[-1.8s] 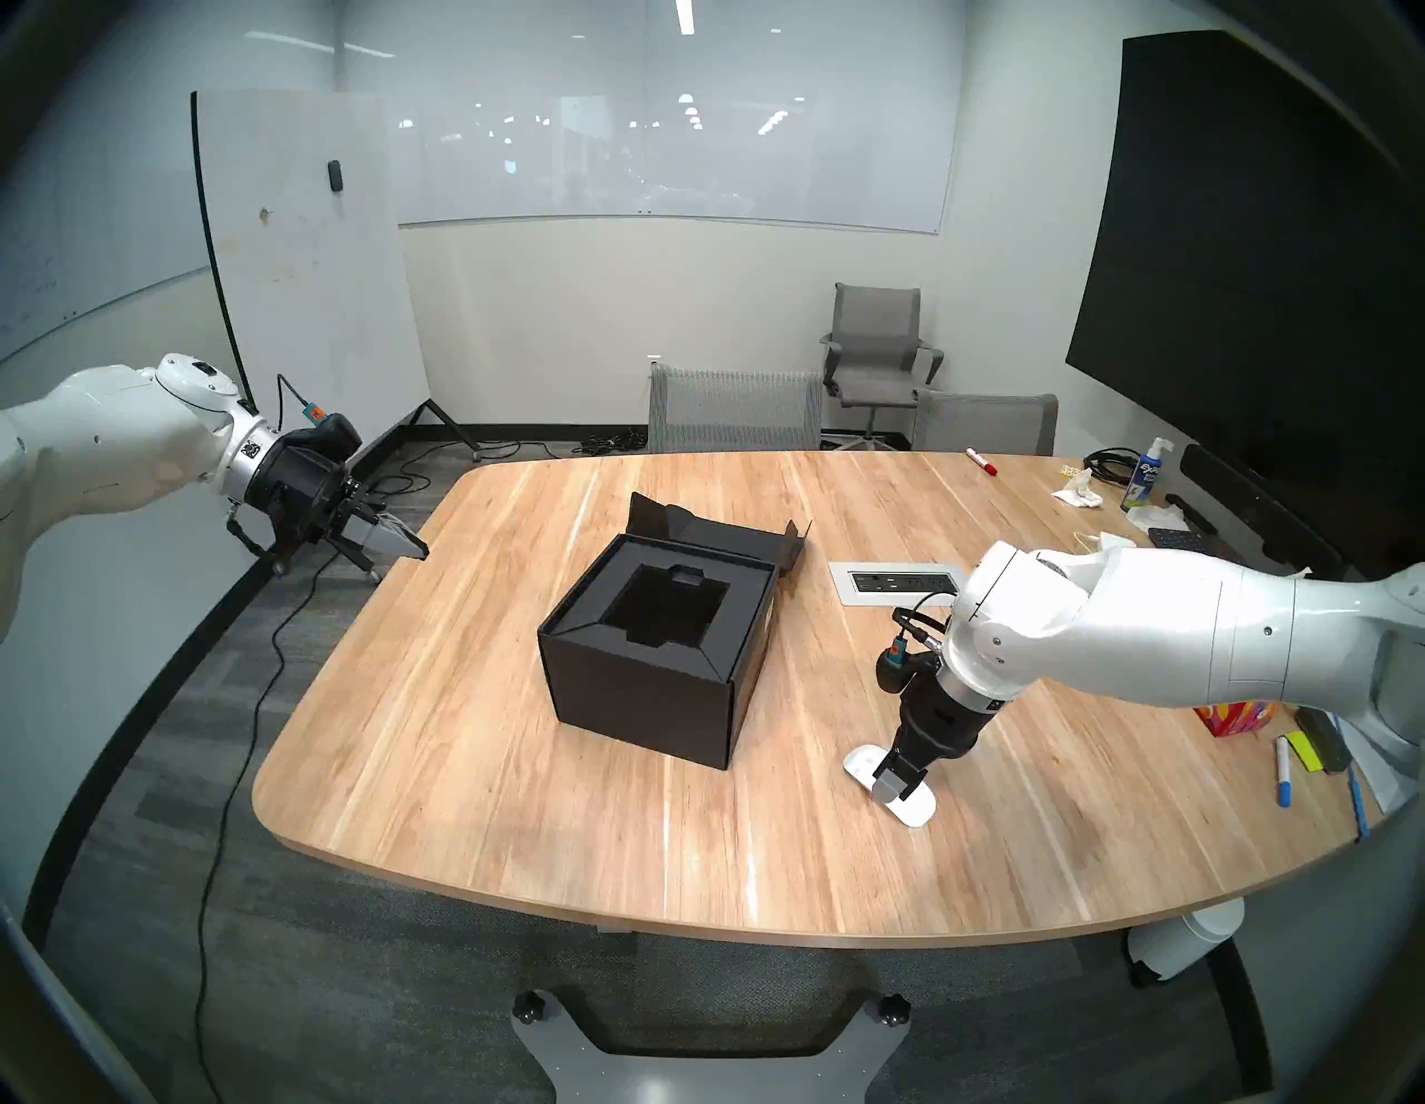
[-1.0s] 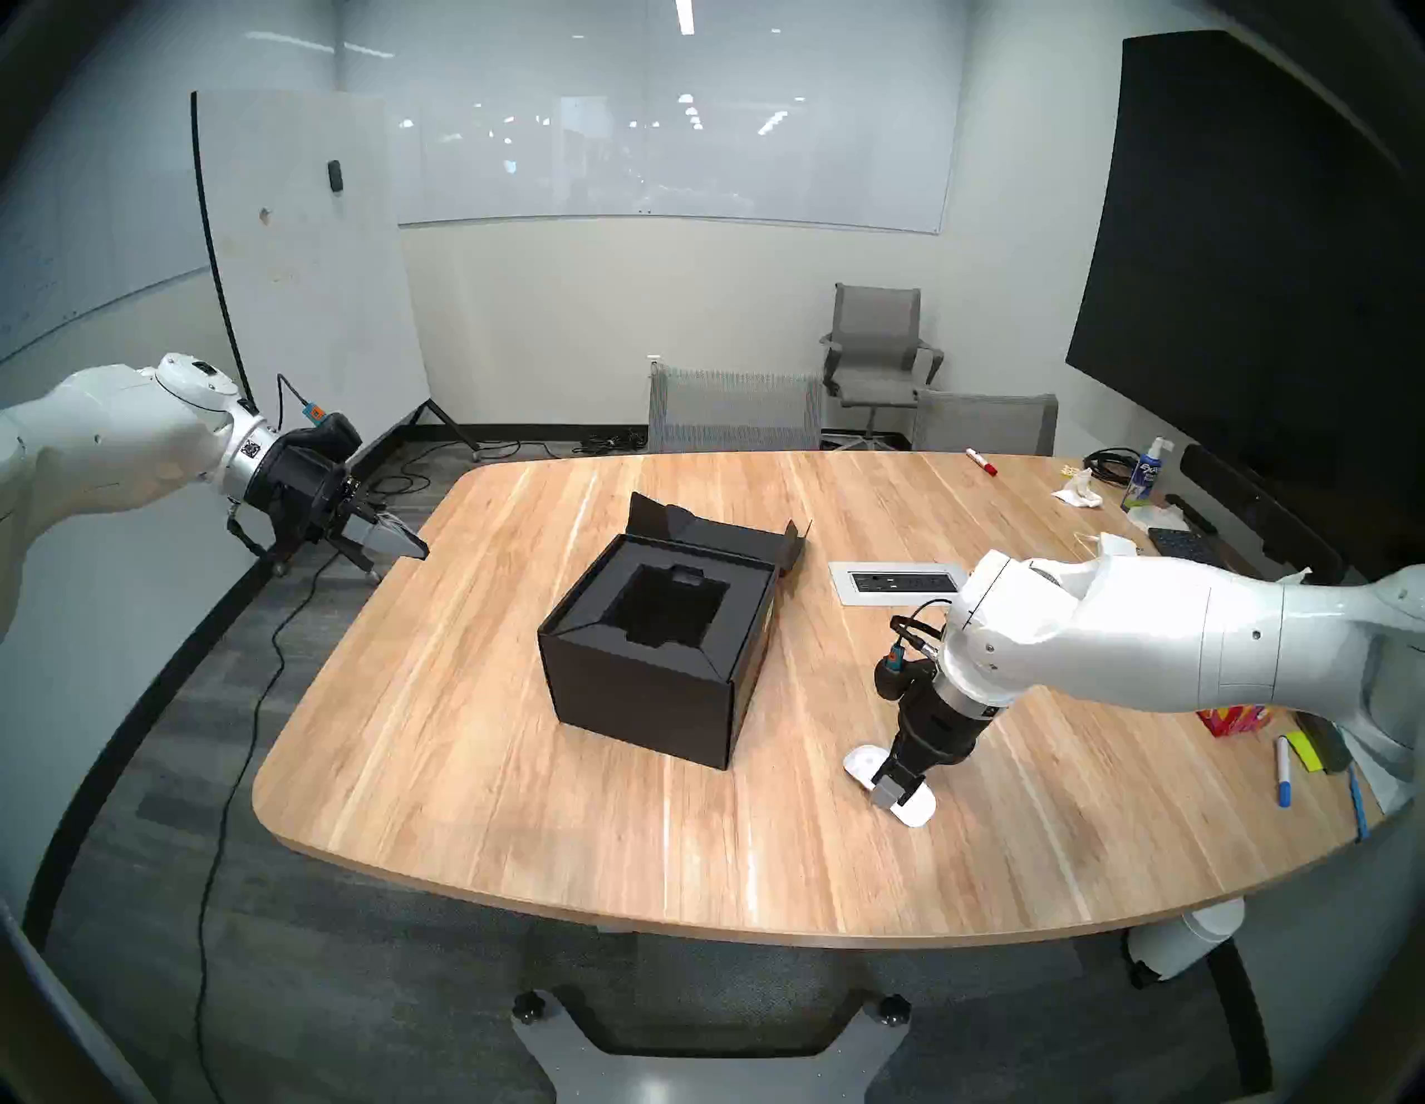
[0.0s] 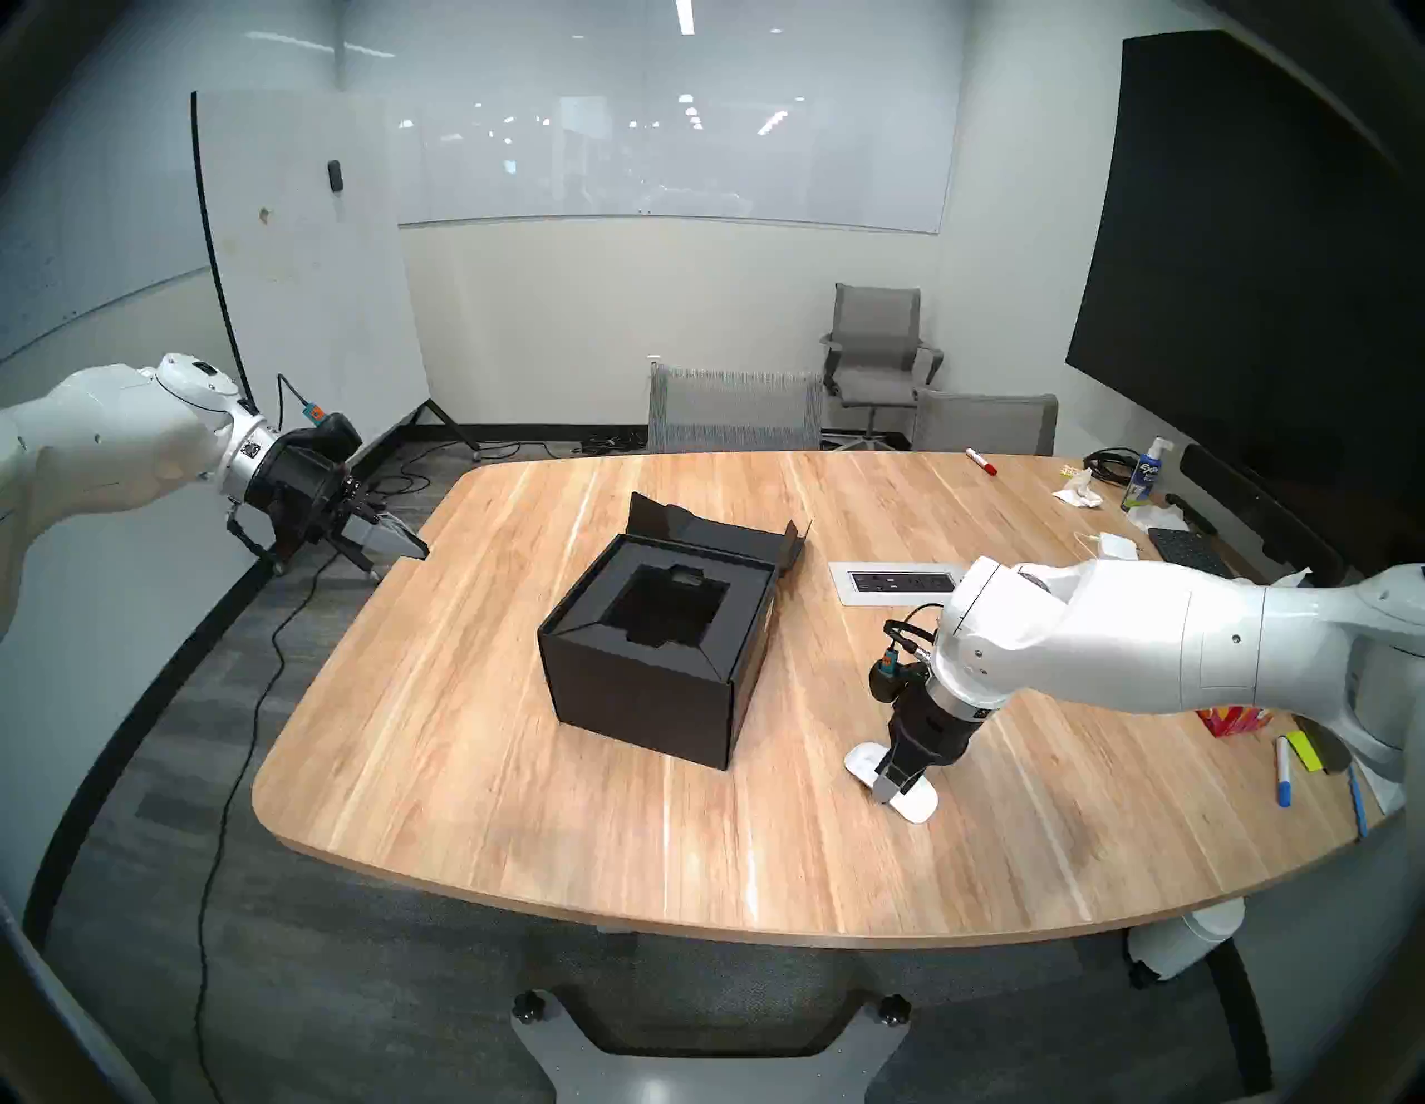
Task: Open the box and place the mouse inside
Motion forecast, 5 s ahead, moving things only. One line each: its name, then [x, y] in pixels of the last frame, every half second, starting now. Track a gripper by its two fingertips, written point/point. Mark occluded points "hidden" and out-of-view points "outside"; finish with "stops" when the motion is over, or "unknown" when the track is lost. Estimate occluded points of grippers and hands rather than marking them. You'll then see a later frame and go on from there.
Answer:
white computer mouse: [891, 784] [891, 784] [892, 764] [895, 731] [897, 692] [893, 655] [874, 616] [840, 583] [815, 560] [798, 544] [792, 541]
robot's right gripper: [903, 763]/[874, 803] [897, 774]/[883, 794] [896, 763]/[883, 783] [903, 721]/[891, 742] [905, 683]/[894, 704] [903, 649]/[893, 670] [886, 609]/[876, 630] [846, 574]/[838, 596] [820, 551]/[814, 574] [802, 533]/[797, 556] [798, 530]/[793, 554]

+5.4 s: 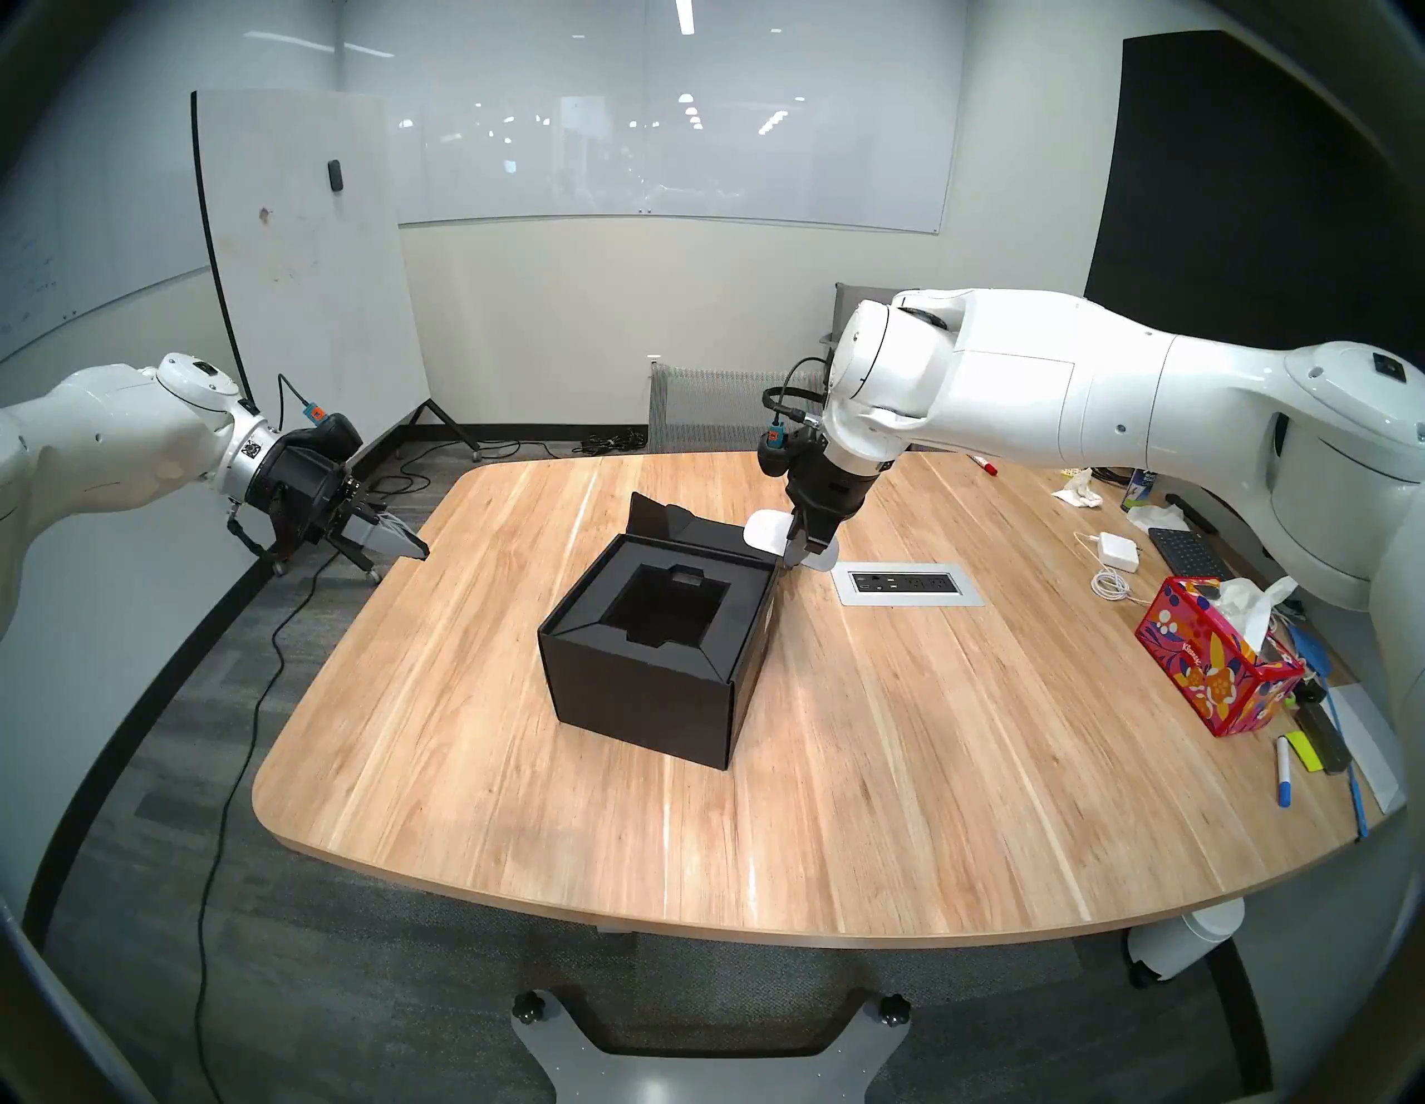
white computer mouse: [790, 541] [781, 516] [753, 507] [729, 501] [707, 498] [691, 496] [683, 494] [675, 492] [656, 499] [637, 505] [630, 517]
robot's right gripper: [797, 530]/[792, 553] [788, 506]/[782, 529] [761, 493]/[756, 516] [721, 490]/[715, 512] [705, 487]/[699, 508] [699, 489]/[694, 510] [695, 485]/[690, 506] [678, 483]/[673, 504] [651, 489]/[647, 511] [640, 499]/[635, 520] [631, 508]/[625, 529]

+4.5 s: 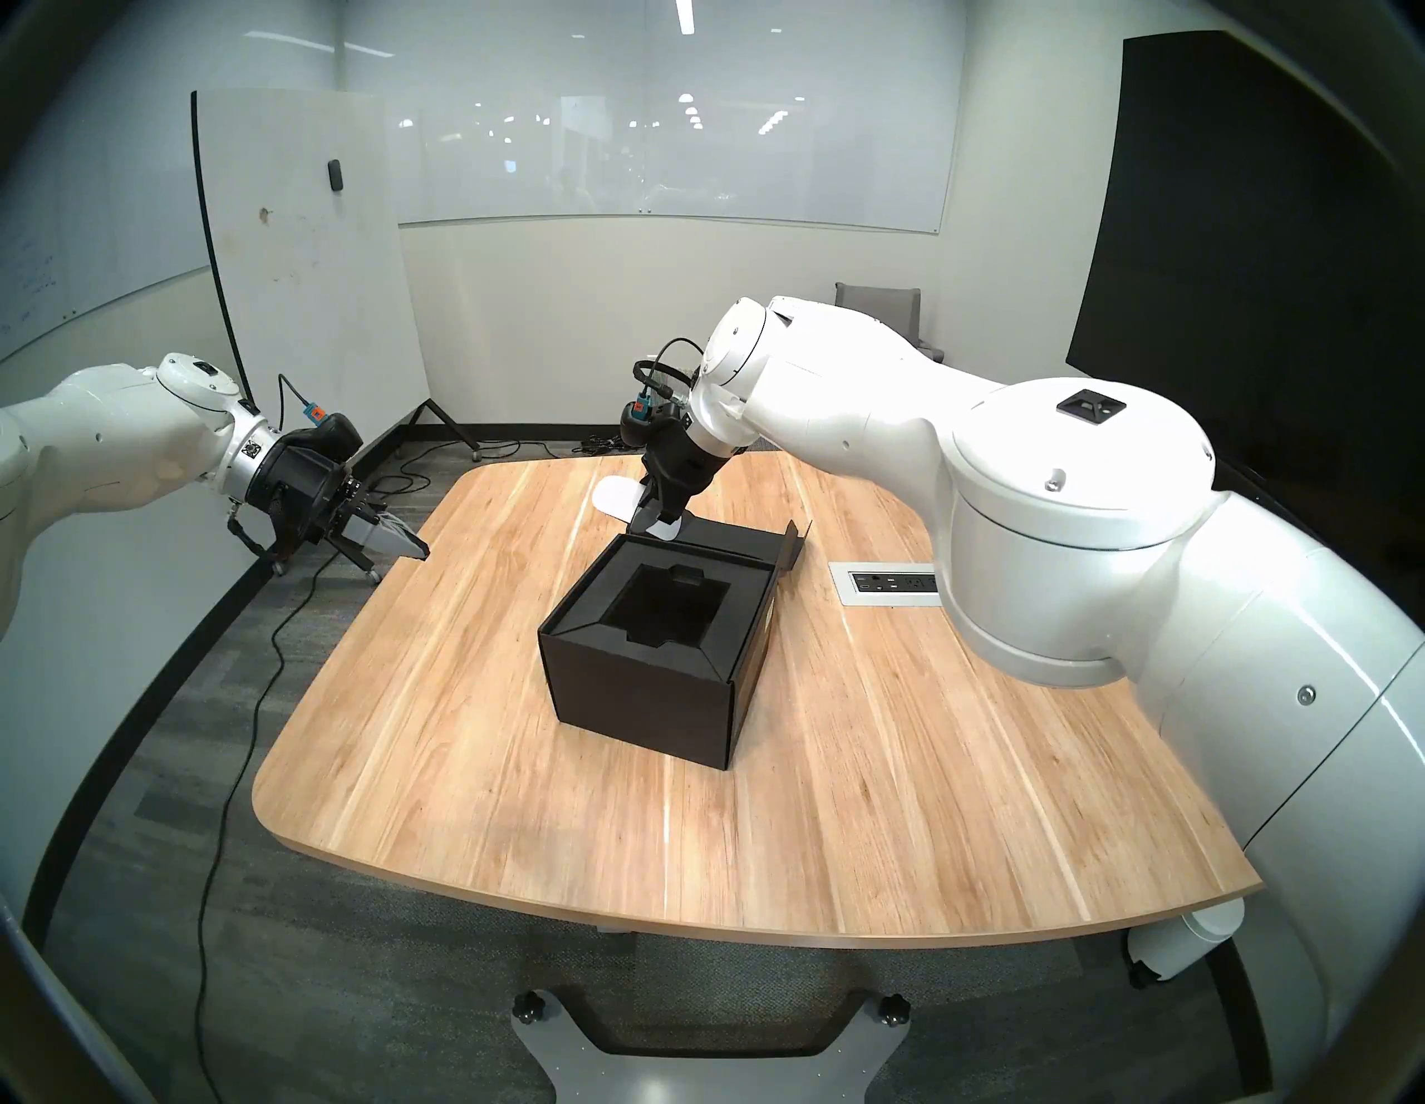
white computer mouse: [637, 505] [630, 517] [623, 529] [623, 543] [633, 559] [644, 575] [652, 588] [659, 596] [663, 603] stops
robot's right gripper: [640, 499]/[635, 520] [631, 508]/[625, 529] [624, 520]/[618, 540] [628, 537]/[621, 556] [640, 553]/[632, 572] [650, 569]/[641, 587] [659, 580]/[649, 599] [667, 590]/[657, 609] [672, 596]/[661, 615] stops

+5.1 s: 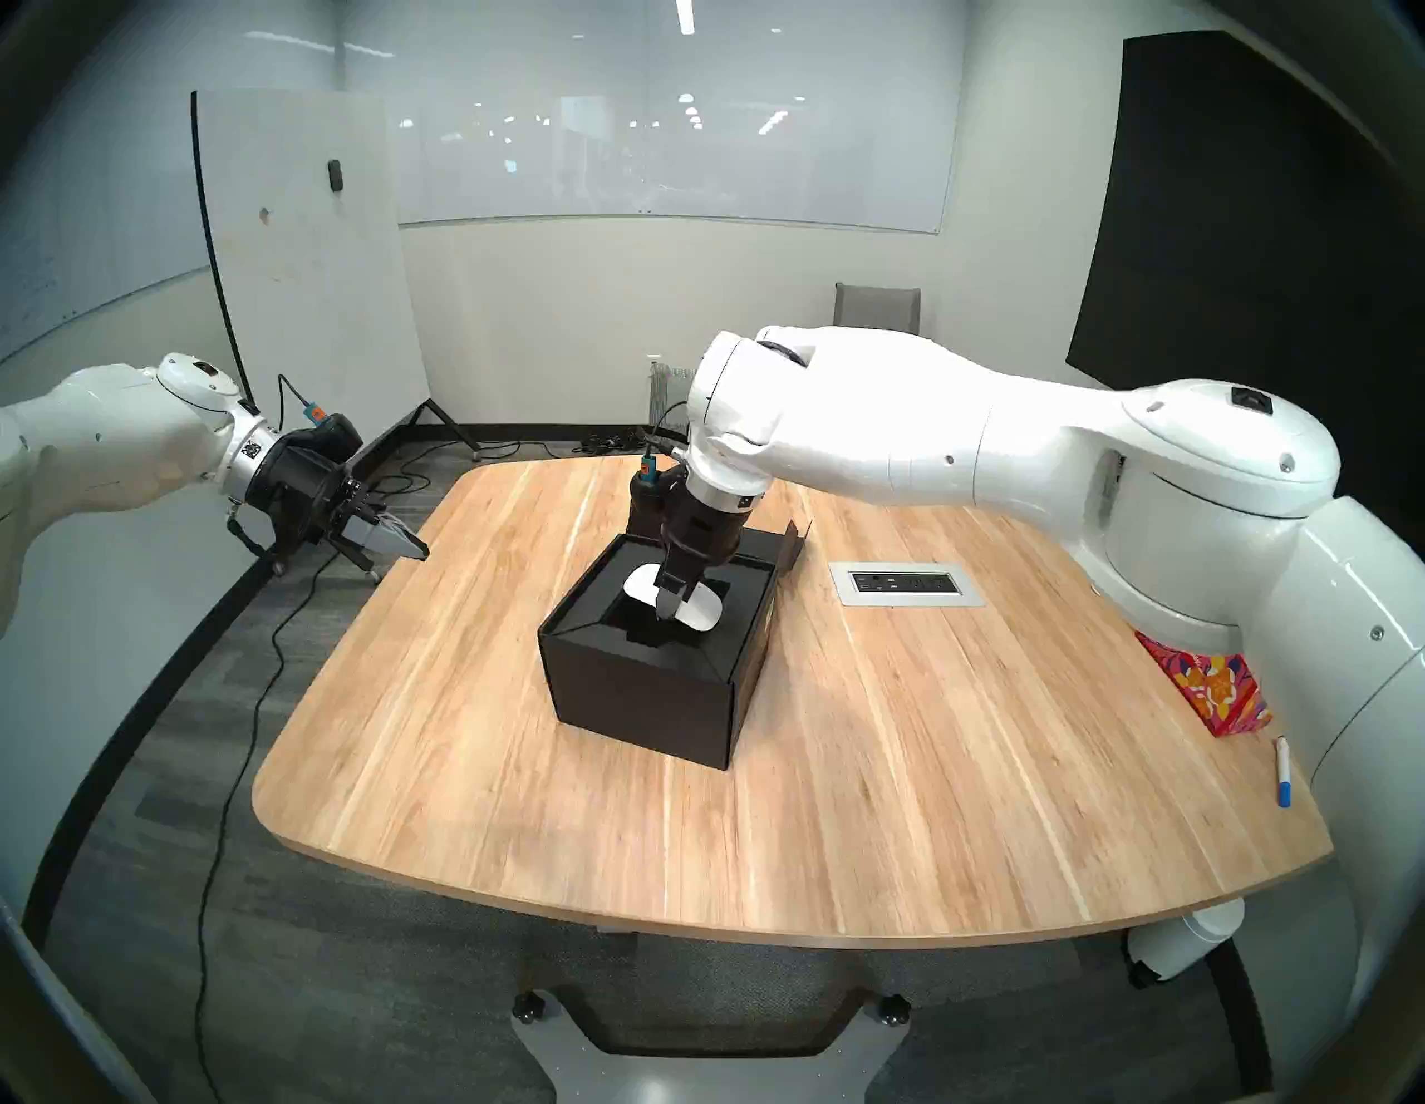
white computer mouse: [672, 596] [679, 585] [666, 634] stops
robot's right gripper: [681, 587]/[668, 612] [687, 575]/[674, 600] [670, 565]/[656, 592] [661, 559]/[639, 605] [675, 551]/[653, 598] [678, 543]/[656, 594] [674, 553]/[655, 608] [692, 574]/[674, 631] [694, 574]/[677, 635] [709, 585]/[693, 650] [732, 577]/[712, 642]

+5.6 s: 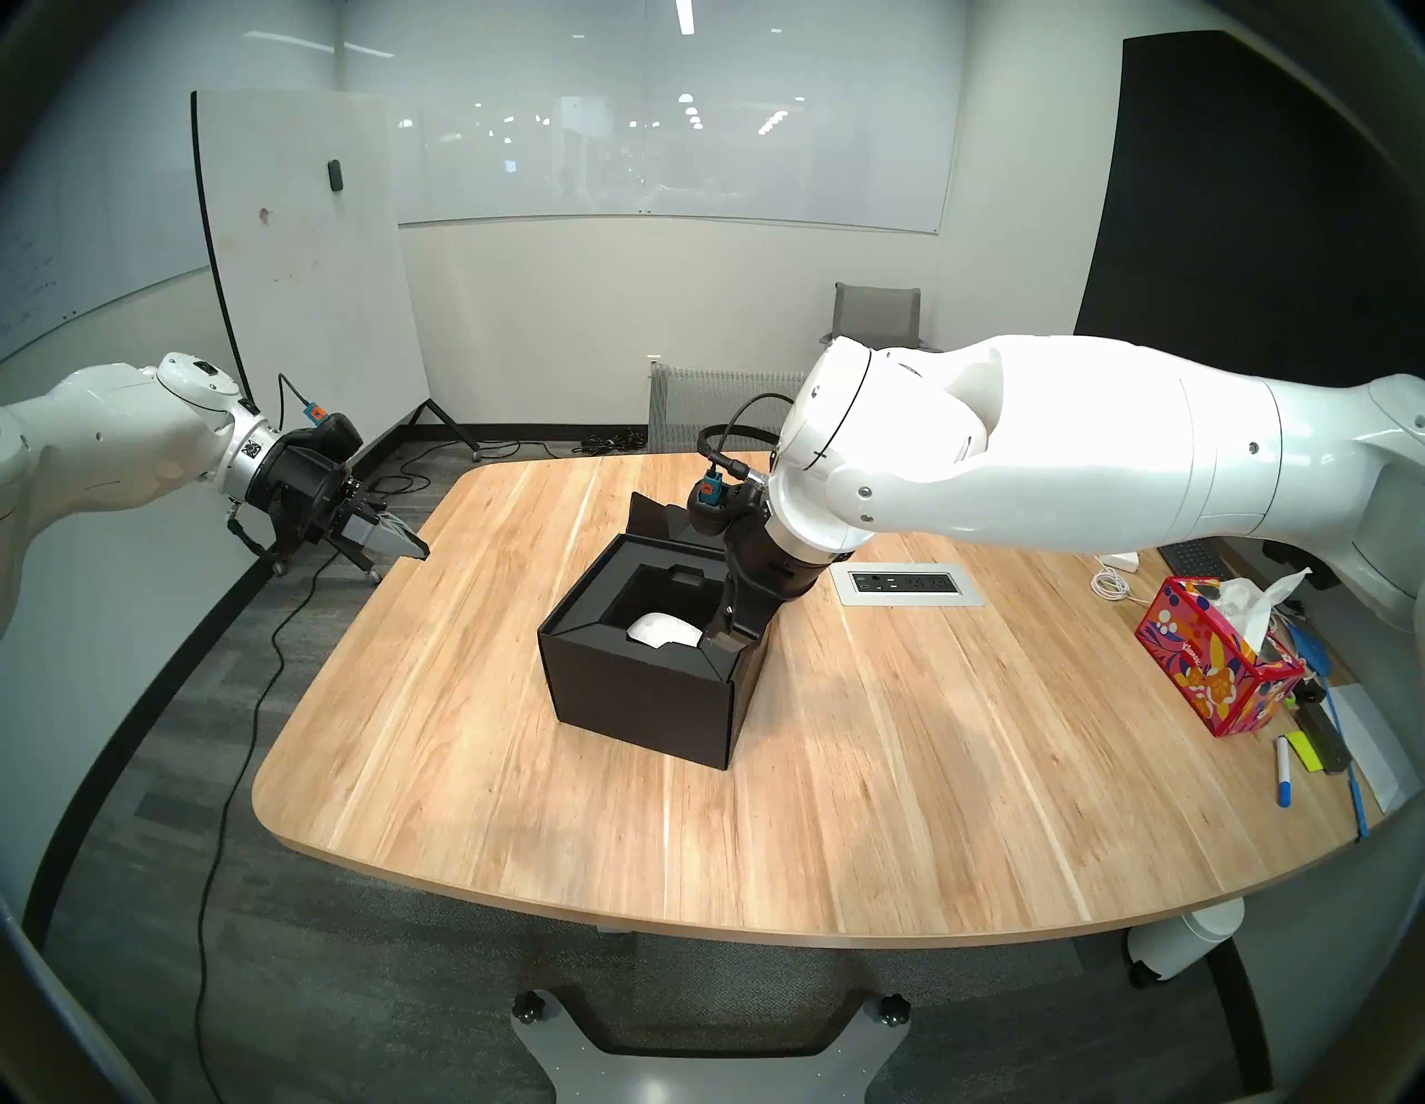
robot's right gripper: [745, 573]/[721, 638] [755, 574]/[726, 638] [770, 573]/[736, 638] [786, 601]/[750, 670] [839, 659]/[802, 734] [886, 681]/[836, 751] [937, 691]/[875, 747] [947, 698]/[882, 749] [937, 736]/[871, 785] [932, 764]/[865, 810] [928, 767]/[860, 812]

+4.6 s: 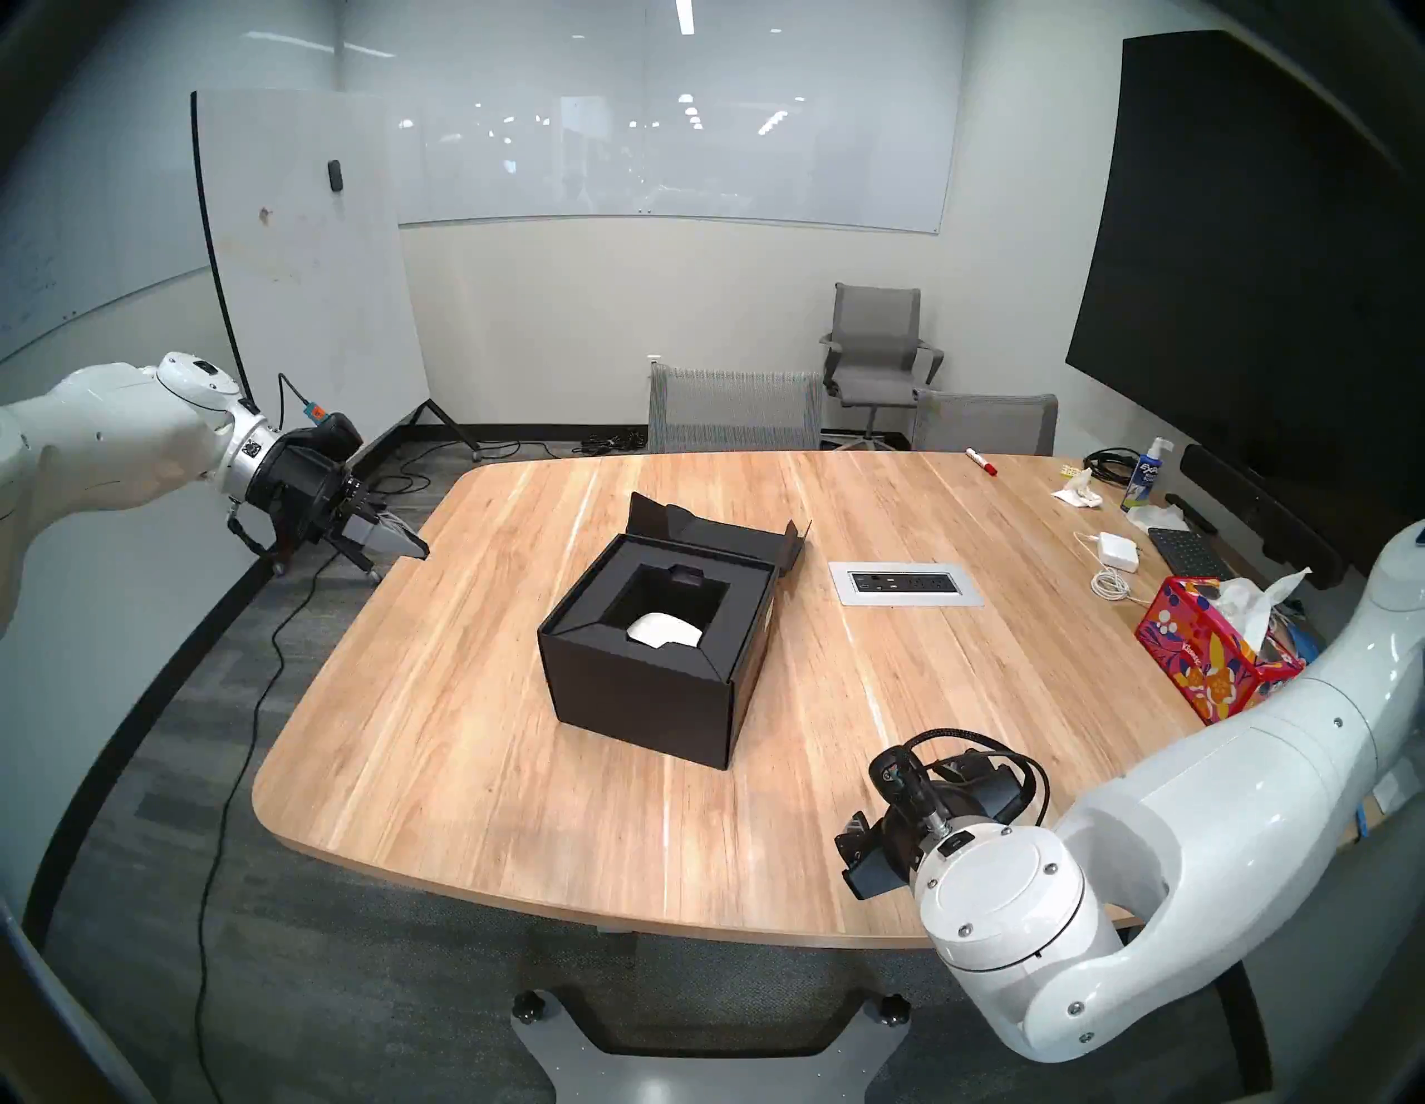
robot's right gripper: [931, 766]/[863, 812] [930, 767]/[863, 813] [942, 770]/[877, 819] [983, 799]/[922, 853] [1024, 741]/[960, 792] [1059, 647]/[988, 693] [1017, 632]/[948, 685] [984, 636]/[918, 696] [967, 626]/[904, 688] [967, 621]/[903, 683] [957, 620]/[895, 683]

